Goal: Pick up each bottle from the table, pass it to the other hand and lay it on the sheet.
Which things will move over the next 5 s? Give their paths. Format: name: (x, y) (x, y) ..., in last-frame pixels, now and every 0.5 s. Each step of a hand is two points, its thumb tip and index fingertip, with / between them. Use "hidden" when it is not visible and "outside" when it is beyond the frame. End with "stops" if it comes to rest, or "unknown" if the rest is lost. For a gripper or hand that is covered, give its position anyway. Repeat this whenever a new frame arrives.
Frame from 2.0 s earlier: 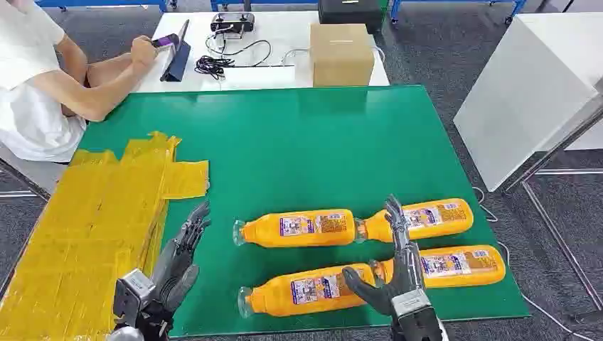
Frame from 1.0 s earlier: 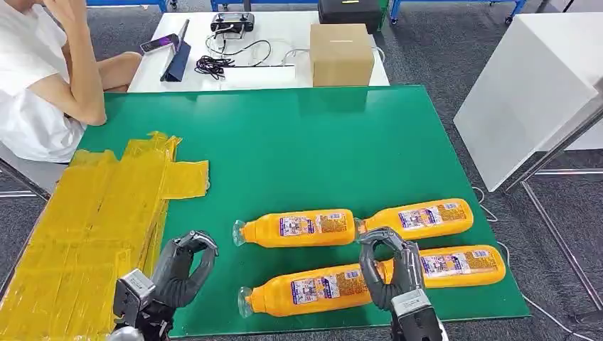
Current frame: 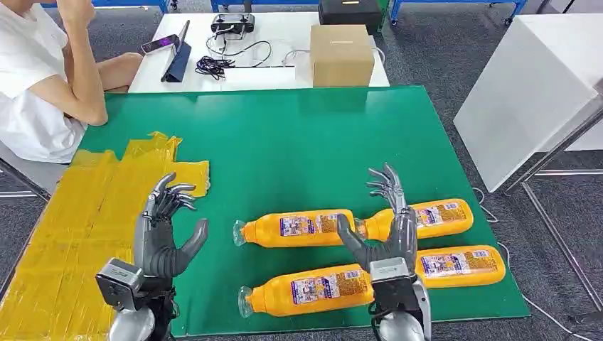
orange detergent bottle: (297, 229) (297, 229) (297, 229) (297, 229) (297, 227) (299, 213) (303, 208) (322, 161) (309, 165) (289, 179) (269, 194)
left robot hand: (204, 221)/(195, 207) (212, 221)/(195, 193) (220, 220)/(196, 179) (228, 219)/(201, 169) (235, 219)/(209, 170) (244, 217)/(223, 171) (246, 220)/(225, 171) (251, 218)/(231, 177) (261, 219)/(241, 181) (263, 220)/(243, 182) (266, 221)/(244, 183)
right robot hand: (341, 217)/(370, 193) (330, 229)/(343, 195) (319, 241)/(315, 197) (314, 251)/(300, 200) (315, 246)/(304, 197) (317, 236)/(308, 196) (322, 232)/(316, 194) (323, 197)/(343, 157) (304, 204)/(333, 164) (291, 219)/(311, 176) (278, 233)/(290, 187)
person's right hand: (74, 0)/(85, 0) (69, 0)/(80, 0) (65, 0)/(75, 0) (68, 0)/(79, 0) (84, 2)/(92, 0) (148, 44)/(156, 49) stops

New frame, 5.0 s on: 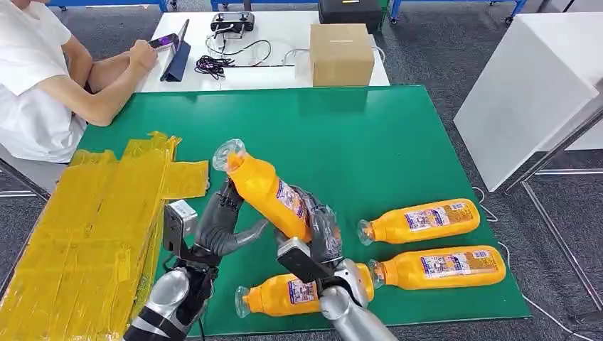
orange detergent bottle: (269, 194) (271, 198) (266, 201) (240, 204) (216, 206) (195, 206) stops
left robot hand: (266, 221)/(244, 183) (264, 222)/(243, 183) (263, 224)/(245, 182) (262, 230)/(258, 177) (256, 231)/(258, 173) (241, 228)/(241, 171) (236, 225)/(231, 175) (231, 221)/(223, 179) (227, 219)/(219, 182) (224, 217)/(215, 184) (215, 215)/(206, 178)
right robot hand: (278, 233)/(290, 187) (279, 235)/(290, 191) (277, 239)/(286, 193) (263, 245)/(267, 190) (250, 248)/(249, 188) (237, 245)/(232, 186) (232, 244)/(228, 186) (229, 244)/(227, 188) (229, 245)/(229, 190) (230, 246)/(231, 193) (239, 246)/(249, 188)

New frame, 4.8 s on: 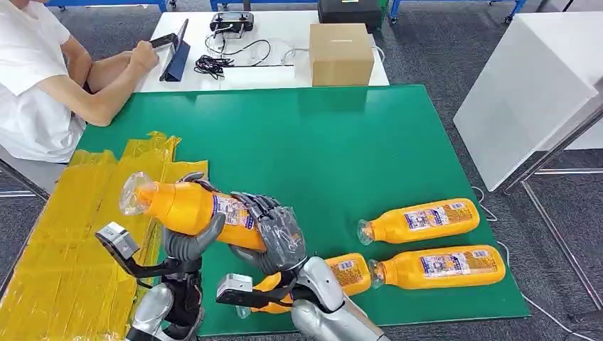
orange detergent bottle: (196, 212) (186, 200) (179, 190) (174, 192) (145, 206) (131, 211) stops
orange detergent bottle: (307, 284) (307, 284) (307, 284) (307, 284) (307, 284) (307, 284) (307, 284) (307, 284) (307, 284) (307, 284) (303, 268)
left robot hand: (221, 216)/(213, 186) (205, 214)/(196, 168) (191, 213)/(183, 154) (184, 214)/(185, 160) (171, 221)/(181, 187) (162, 224)/(168, 190) (170, 224)/(171, 179) (165, 230)/(153, 175) (160, 233)/(143, 173) (156, 233)/(138, 173) (161, 230)/(144, 171)
right robot hand: (230, 247)/(232, 194) (253, 244)/(274, 178) (273, 242)/(310, 165) (284, 240)/(325, 164) (307, 237)/(354, 163) (309, 237)/(357, 164) (309, 236)/(357, 164) (304, 271)/(321, 202) (312, 289)/(310, 226) (329, 297)/(317, 241) (333, 287)/(317, 241)
person's right hand: (149, 43)/(156, 49) (149, 43)/(156, 49) (149, 43)/(156, 49) (149, 43)/(156, 49) (148, 43)/(156, 49) (149, 43)/(157, 49) (150, 44)/(157, 50) (149, 44)/(157, 49) (149, 43)/(156, 49) (149, 43)/(156, 49) (153, 52)/(161, 64)

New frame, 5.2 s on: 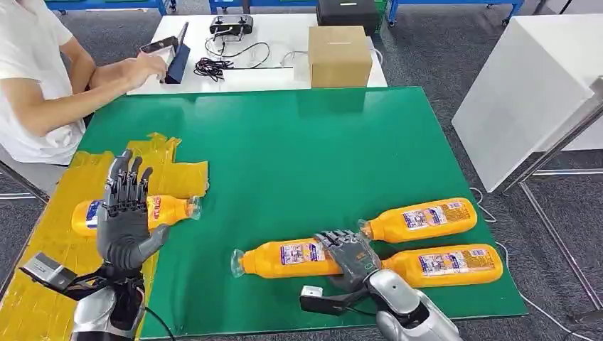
orange detergent bottle: (134, 213) (128, 216) (164, 83) (189, 79) stops
orange detergent bottle: (301, 257) (300, 252) (301, 211) (310, 198) (302, 193) (240, 210) (202, 216) (192, 223) (185, 224) (164, 214) (145, 208)
left robot hand: (166, 228)/(150, 170) (171, 226)/(157, 169) (209, 233)/(191, 188) (222, 242)/(213, 198) (223, 246)/(230, 201) (231, 242)/(242, 186) (226, 238)/(240, 179) (220, 240)/(228, 187) (216, 236)/(215, 202) (188, 223)/(197, 191) (165, 222)/(172, 187)
right robot hand: (331, 279)/(316, 236) (326, 274)/(315, 232) (318, 251)/(334, 203) (319, 238)/(343, 195) (312, 233)/(335, 188) (265, 249)/(277, 198) (236, 252)/(241, 200) (229, 258)/(228, 203) (225, 260)/(224, 204) (248, 260)/(266, 197) (301, 240)/(349, 177)
person's right hand: (156, 58)/(164, 73) (109, 191)/(106, 222) (147, 87)/(178, 104) (179, 93)/(203, 100) (140, 41)/(147, 47) (151, 41)/(159, 47) stops

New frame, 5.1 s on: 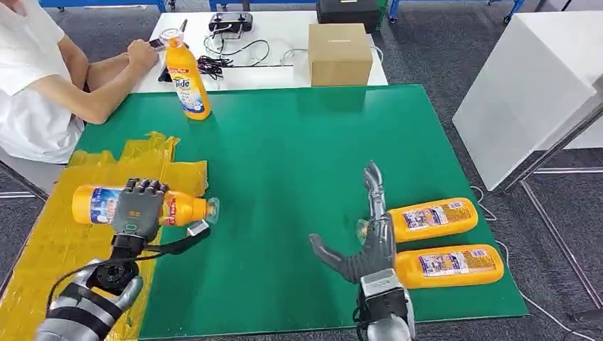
orange detergent bottle: (141, 206) (142, 216) (144, 212) (160, 207) (161, 211) (161, 211) (161, 211) (165, 209) (155, 148) (154, 87) (171, 84)
left robot hand: (160, 222)/(167, 187) (158, 234)/(167, 198) (159, 234)/(165, 184) (178, 235)/(174, 185) (183, 218)/(146, 169) (118, 208)/(77, 164) (160, 222)/(123, 172) (220, 250)/(195, 186) (239, 267)/(225, 197) (246, 270)/(236, 200) (251, 271)/(241, 200)
right robot hand: (312, 236)/(366, 173) (333, 231)/(392, 176) (335, 229)/(395, 176) (335, 229)/(397, 175) (336, 233)/(388, 174) (373, 243)/(384, 184) (422, 243)/(415, 188) (443, 241)/(436, 187) (443, 240)/(438, 190) (439, 237)/(434, 191) (437, 232)/(431, 190)
person's right hand: (148, 42)/(155, 48) (148, 42)/(155, 48) (154, 43)/(162, 46) (153, 41)/(160, 44) (148, 41)/(155, 46) (149, 39)/(157, 45) (125, 89)/(139, 86) (131, 158)/(131, 173) (140, 139)/(153, 161) (147, 99)/(181, 111) (154, 81)/(173, 90)

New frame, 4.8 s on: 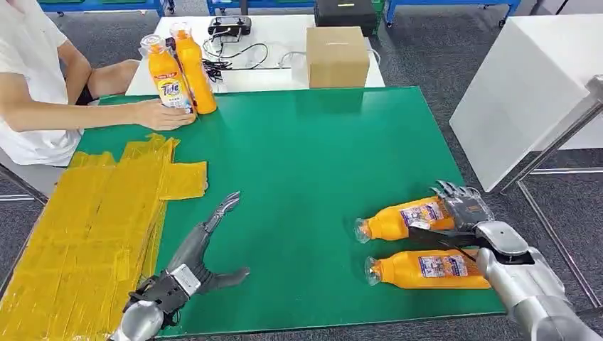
orange detergent bottle: (416, 218) (411, 212) (384, 198) (348, 190) (307, 185) (283, 194) (263, 206) (246, 215) (239, 209) (230, 204) (223, 211)
orange detergent bottle: (437, 269) (437, 269) (428, 264) stops
left robot hand: (249, 270)/(238, 199) (254, 273)/(246, 201) (262, 279)/(257, 205) (268, 275)/(263, 204) (273, 265)/(266, 201) (273, 259)/(264, 194) (271, 254)/(261, 186) (267, 248)/(257, 179) (256, 237)/(244, 174) (243, 225)/(230, 170) (237, 219)/(229, 177)
right robot hand: (438, 234)/(432, 188) (436, 230)/(430, 191) (414, 222)/(409, 181) (374, 218)/(376, 173) (322, 216)/(335, 167) (301, 224)/(312, 172) (288, 233)/(294, 180) (277, 241)/(279, 186) (271, 239)/(274, 186) (258, 245)/(266, 195) (254, 252)/(258, 203)
person's right hand: (165, 101)/(194, 113) (137, 51)/(142, 57) (141, 45)/(148, 51) stops

